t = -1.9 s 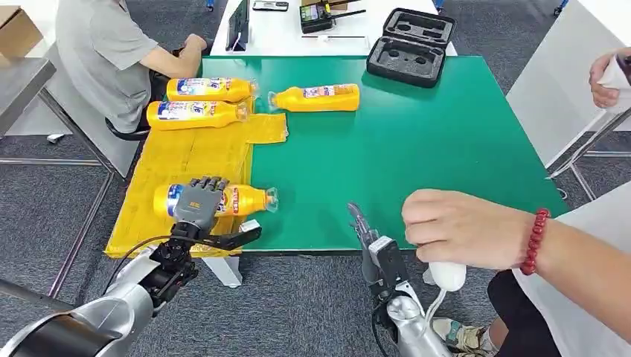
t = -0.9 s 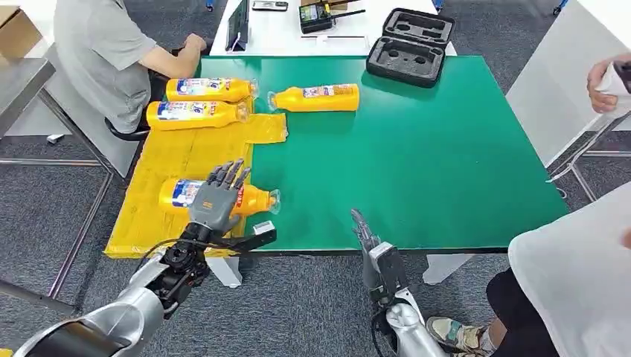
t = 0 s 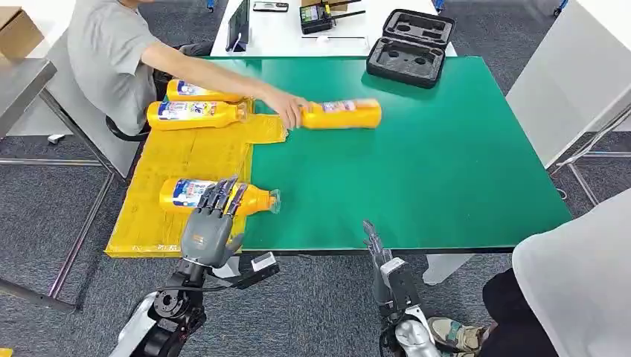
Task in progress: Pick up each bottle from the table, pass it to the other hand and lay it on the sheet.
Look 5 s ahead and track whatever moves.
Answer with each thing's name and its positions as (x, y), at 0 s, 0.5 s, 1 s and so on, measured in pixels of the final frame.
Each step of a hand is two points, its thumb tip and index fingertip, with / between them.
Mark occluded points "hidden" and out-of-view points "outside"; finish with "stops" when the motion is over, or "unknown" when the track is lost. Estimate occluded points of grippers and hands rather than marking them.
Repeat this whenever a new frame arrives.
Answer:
orange detergent bottle: (217, 197) (217, 197) (217, 197) (209, 178) (200, 160) (192, 141) stops
orange detergent bottle: (335, 114) (340, 170) (343, 195) stops
white VR controller: hidden hidden hidden hidden hidden hidden hidden (600, 5) (590, 19) (573, 41) (550, 50)
left robot hand: (243, 235)/(246, 184) (255, 234)/(229, 181) (248, 240)/(205, 185) (256, 237)/(211, 182) (264, 235)/(218, 179) (271, 233)/(224, 177) (273, 229)/(227, 173) (274, 226)/(230, 169) (277, 222)/(233, 164) (279, 217)/(236, 158) (283, 216)/(240, 156)
right robot hand: (375, 251)/(366, 222) (384, 237)/(382, 203) (386, 230)/(386, 194) (390, 229)/(402, 184) (394, 228)/(417, 175) (397, 228)/(432, 165) (392, 225)/(422, 167) (386, 221)/(412, 169) (375, 216)/(394, 168) (361, 210)/(370, 166) (354, 208)/(361, 168)
human hand on the right: outside outside outside outside outside outside outside (611, 10)/(586, 17) (603, 27)/(572, 29) (589, 55)/(549, 51) (565, 65)/(523, 58)
human hand of person in grey shirt: (309, 106)/(299, 125) (311, 163)/(296, 178) (312, 187)/(295, 200) (264, 135)/(256, 146) (217, 82)/(217, 92) (170, 30)/(178, 37) (173, 34)/(182, 40) (176, 39)/(185, 42) stops

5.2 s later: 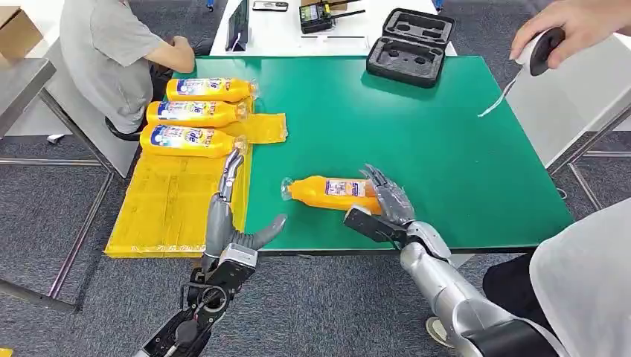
white VR controller: (539, 49) (540, 54) (532, 61) (528, 64) (525, 63) (524, 62) (535, 52) (546, 39) (524, 30) (504, 53) (490, 68)
right robot hand: (353, 209)/(362, 170) (354, 210)/(372, 165) (355, 211)/(373, 170) (359, 213)/(375, 176) (363, 213)/(376, 180) (366, 212)/(380, 180) (367, 213)/(384, 179) (367, 214)/(387, 177) (365, 209)/(387, 172) (362, 203)/(384, 160) (362, 202)/(384, 163)
human hand on the right: (552, 65)/(513, 57) (548, 74)/(513, 58) (538, 80)/(505, 66) (531, 81)/(503, 69) (527, 80)/(500, 69) (527, 79)/(499, 65) (537, 70)/(508, 56) (547, 58)/(516, 43) (524, 51)/(494, 33) (507, 75)/(476, 58) (494, 89)/(464, 73)

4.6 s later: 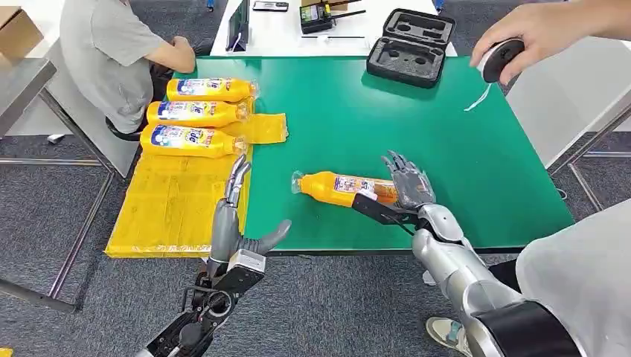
orange detergent bottle: (351, 192) (351, 192) (351, 192) (351, 192) (354, 189) (356, 187) (356, 180) (361, 169) (358, 164) (343, 168) (323, 173)
white VR controller: (500, 59) (488, 70) (476, 81) (467, 87) (469, 83) (478, 75) (494, 62) (502, 64) (515, 69) (534, 79) (549, 92)
left robot hand: (289, 222)/(249, 163) (291, 221)/(250, 161) (292, 219)/(250, 160) (294, 218)/(251, 158) (295, 214)/(252, 154) (295, 211)/(252, 151) (292, 212)/(248, 151) (287, 213)/(244, 159) (295, 219)/(265, 172) (298, 216)/(273, 173) (299, 215)/(280, 176)
right robot hand: (362, 201)/(384, 158) (362, 202)/(384, 164) (363, 204)/(384, 171) (364, 205)/(385, 177) (368, 208)/(387, 178) (373, 212)/(389, 180) (379, 217)/(391, 180) (380, 211)/(396, 175) (373, 207)/(393, 171) (363, 211)/(380, 173) (349, 216)/(361, 174)
human hand on the right: (504, 82)/(472, 64) (491, 91)/(462, 76) (479, 101)/(453, 87) (471, 106)/(450, 95) (472, 99)/(452, 92) (479, 87)/(458, 86) (497, 66)/(472, 72) (513, 65)/(483, 75) (531, 72)/(494, 84) (555, 85)/(508, 96) (576, 100)/(519, 106)

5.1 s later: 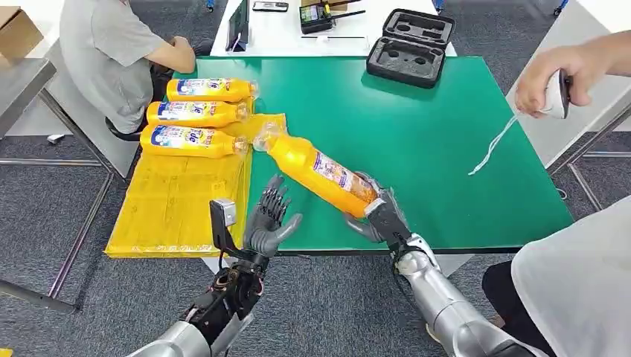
orange detergent bottle: (319, 174) (298, 188) (291, 188) (283, 188) (279, 188) (277, 183) (272, 185) (270, 183) (256, 168) (239, 150) (254, 159)
white VR controller: (552, 95) (564, 102) (567, 104) (569, 106) (571, 105) (568, 111) (563, 121) (563, 121) (568, 109) (576, 93) (574, 91)
left robot hand: (300, 215)/(281, 177) (297, 209)/(279, 181) (296, 209)/(277, 182) (295, 209)/(275, 182) (292, 205)/(271, 181) (288, 202)/(267, 178) (281, 204)/(260, 179) (280, 204)/(257, 178) (271, 192)/(239, 166) (257, 176)/(215, 148) (258, 182)/(232, 140)
right robot hand: (346, 217)/(357, 175) (331, 228)/(338, 182) (325, 228)/(332, 183) (320, 229)/(326, 184) (315, 228)/(321, 184) (313, 226)/(319, 180) (309, 227)/(314, 182) (307, 233)/(316, 179) (311, 237)/(327, 180) (319, 237)/(341, 183) (324, 237)/(353, 185)
human hand on the right: (580, 103)/(522, 107) (593, 109)/(527, 115) (596, 110)/(529, 119) (599, 110)/(531, 122) (600, 107)/(532, 122) (595, 112)/(531, 127) (592, 123)/(530, 136) (593, 121)/(530, 135) (595, 108)/(536, 122) (598, 93)/(545, 106) (596, 89)/(546, 102)

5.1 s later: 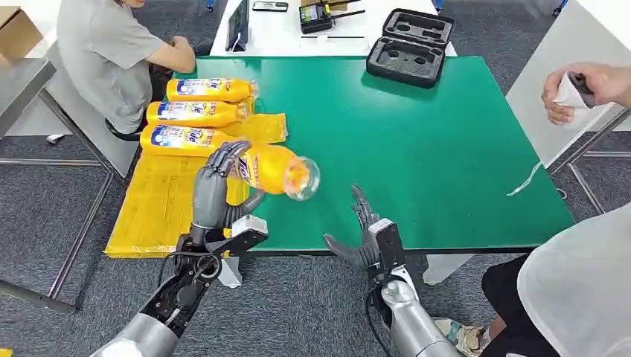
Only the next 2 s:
orange detergent bottle: (266, 170) (238, 165) (225, 159) (230, 167) (218, 170)
white VR controller: hidden (617, 232) (572, 254) (498, 248) (460, 229)
white VR controller: (573, 91) (574, 90) (577, 91) (606, 79) (618, 75)
left robot hand: (264, 191)/(247, 144) (237, 183)/(229, 142) (228, 178)/(219, 140) (232, 185)/(228, 150) (219, 181)/(221, 151)
right robot hand: (324, 237)/(354, 185) (329, 238)/(361, 190) (333, 235)/(366, 190) (334, 240)/(366, 194) (334, 243)/(368, 197)
human hand with red bracelet on the left: outside (625, 205)/(590, 213) (562, 209)/(517, 225) (463, 191)/(434, 212) (431, 182)/(406, 204)
human hand on the right: (595, 89)/(545, 102) (595, 87)/(547, 99) (596, 87)/(550, 99) (625, 69)/(579, 81) (629, 57)/(593, 72)
human hand of person in grey shirt: (177, 40)/(186, 42) (177, 40)/(186, 42) (180, 39)/(189, 43) (162, 41)/(171, 46) (155, 63)/(162, 68)

